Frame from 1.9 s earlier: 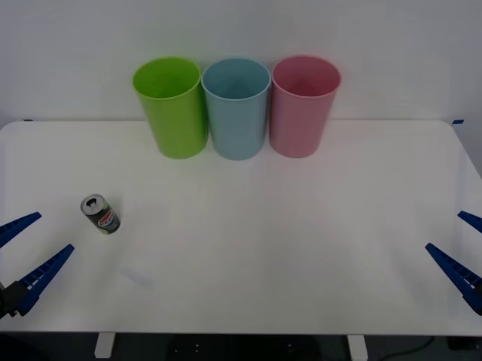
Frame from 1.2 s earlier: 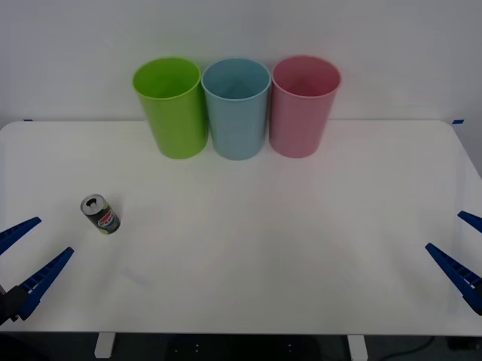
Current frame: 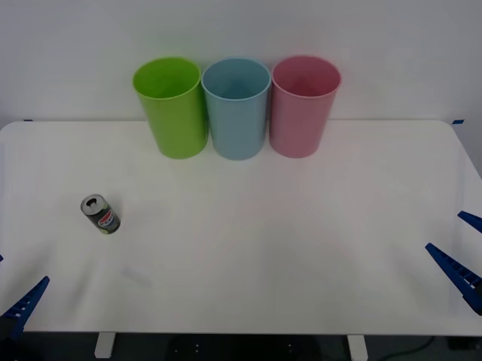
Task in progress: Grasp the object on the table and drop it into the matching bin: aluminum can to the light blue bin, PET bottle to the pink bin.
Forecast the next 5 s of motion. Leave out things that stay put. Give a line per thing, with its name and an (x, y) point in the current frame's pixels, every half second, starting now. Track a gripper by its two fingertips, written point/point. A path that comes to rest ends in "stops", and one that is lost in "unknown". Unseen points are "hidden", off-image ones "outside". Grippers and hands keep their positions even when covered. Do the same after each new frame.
black Pepsi can: (100, 214) (100, 214) (100, 214) (100, 214) (100, 214) (100, 214) (100, 214) (100, 214) (101, 212) (101, 208) (100, 197)
robot's left gripper: (45, 280)/(2, 260) (51, 270)/(8, 256) (72, 256)/(32, 244) (95, 243)/(58, 231) (110, 230)/(74, 218) (122, 219)/(86, 208) (129, 212)/(95, 202) (124, 211)/(100, 203) (113, 206)/(110, 206) (113, 201)/(110, 201) (112, 190)/(110, 189)

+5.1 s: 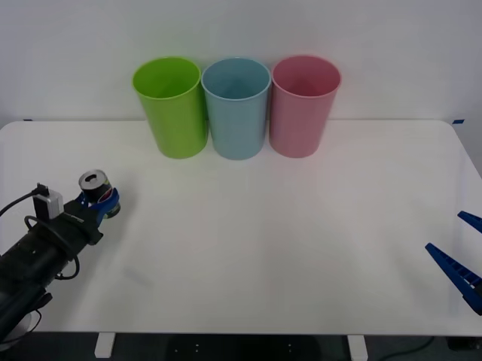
black Pepsi can: (99, 194) (114, 165) (128, 135) (138, 103) (147, 70) (172, 49) (200, 40) (223, 33) (235, 30) (236, 29) hidden
robot's left gripper: (113, 186)/(110, 185) (122, 160)/(119, 158) (144, 123)/(141, 122) (142, 91)/(140, 90) (159, 62)/(157, 62) (185, 43)/(183, 42) (212, 33)/(209, 33) (235, 27)/(232, 27) (242, 25)/(239, 24) (250, 25)/(234, 24) (263, 26)/(220, 23)

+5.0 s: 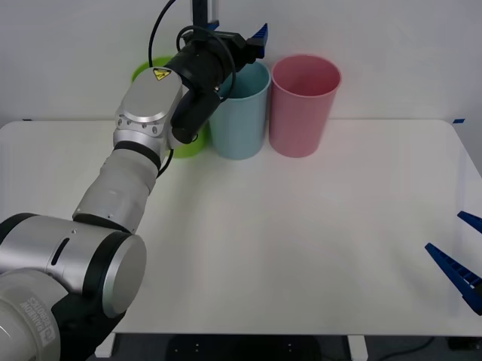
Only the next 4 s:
robot's left gripper: (263, 26)/(220, 23) (267, 32)/(225, 29) (261, 35)/(219, 32) (225, 58)/(184, 52) (182, 94)/(141, 83) (143, 140)/(101, 119) (100, 186)/(56, 159) (66, 225)/(21, 194) (56, 245)/(11, 216)

